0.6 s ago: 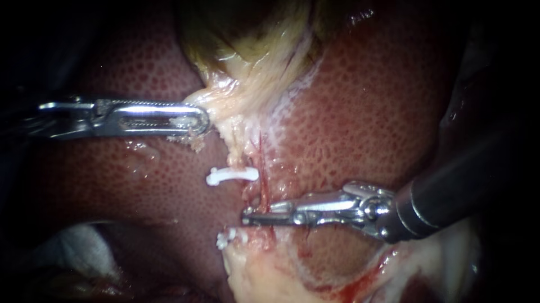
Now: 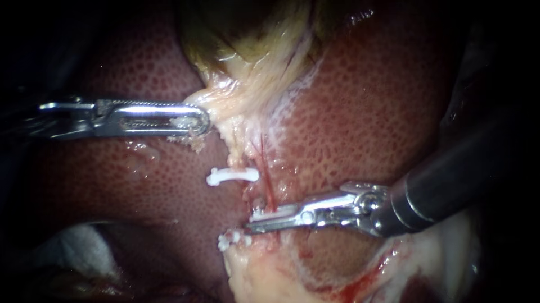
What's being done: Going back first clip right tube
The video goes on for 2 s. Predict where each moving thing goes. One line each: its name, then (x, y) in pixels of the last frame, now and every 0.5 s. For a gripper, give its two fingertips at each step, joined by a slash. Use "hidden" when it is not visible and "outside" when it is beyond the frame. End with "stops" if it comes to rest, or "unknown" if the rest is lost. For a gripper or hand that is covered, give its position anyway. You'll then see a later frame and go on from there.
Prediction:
green gallbladder with pale neck: (251, 57) (251, 57) (255, 57) (259, 57) (263, 57)
left gripper: (207, 116)/(209, 124) (207, 116)/(209, 124) (223, 120)/(225, 128) (239, 125)/(241, 133) (256, 129)/(257, 137)
right gripper: (250, 221)/(246, 230) (280, 180)/(267, 211) (300, 170)/(291, 206) (319, 160)/(315, 201) (338, 151)/(338, 195)

